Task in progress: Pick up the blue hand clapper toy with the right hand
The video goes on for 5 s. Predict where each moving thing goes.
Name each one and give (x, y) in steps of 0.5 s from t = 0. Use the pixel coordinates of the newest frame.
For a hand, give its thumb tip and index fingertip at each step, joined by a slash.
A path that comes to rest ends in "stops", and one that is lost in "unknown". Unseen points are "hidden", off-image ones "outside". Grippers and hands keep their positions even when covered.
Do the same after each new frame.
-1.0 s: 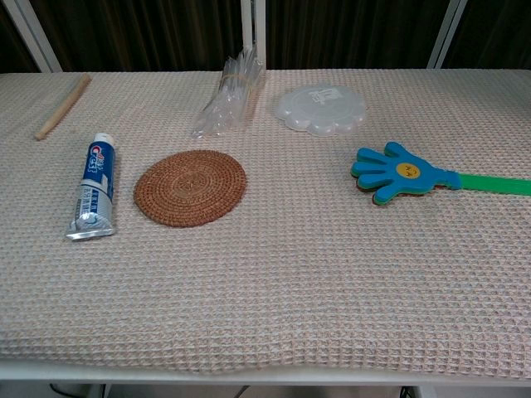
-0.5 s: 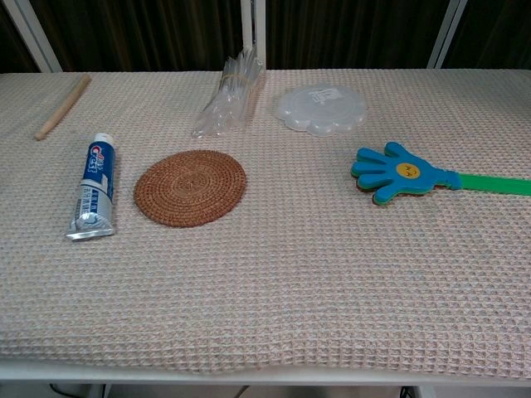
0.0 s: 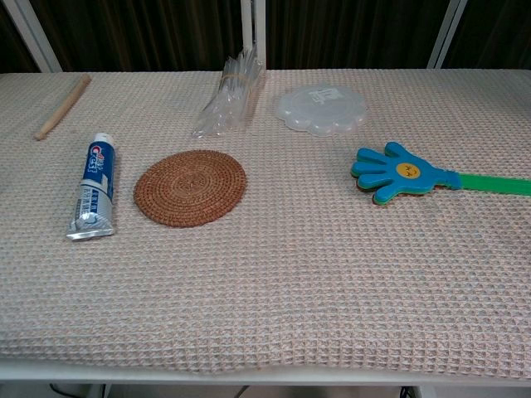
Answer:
blue hand clapper toy with green handle: (425, 175) (425, 175) (425, 175) (425, 173) (424, 171) (422, 164) (415, 147) (412, 118) (430, 62) (446, 22) hidden
right robot hand: outside (493, 197)/(470, 149) (474, 193)/(459, 161) (470, 184)/(458, 167) (468, 182)/(459, 167) (465, 172)/(457, 159) (458, 160)/(452, 145) (451, 136)/(450, 122) (452, 116)/(450, 104) (465, 86)/(459, 74) (478, 62)/(472, 50)

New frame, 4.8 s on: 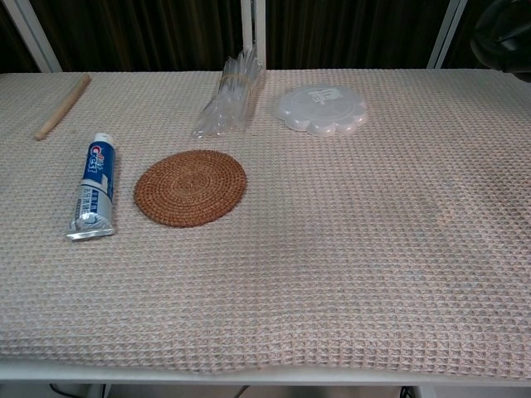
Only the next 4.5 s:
blue hand clapper toy with green handle: hidden (490, 3) (495, 1) (498, 0) hidden (469, 52) (463, 81) (458, 89) (430, 90) (394, 113)
right robot hand: (481, 55)/(475, 42) (472, 73)/(466, 61) (481, 64)/(476, 53) (491, 48)/(487, 39) (494, 59)/(489, 47) (485, 82)/(482, 65) (486, 101)/(478, 80) (480, 107)/(473, 87) (449, 111)/(447, 92) (417, 127)/(416, 108)

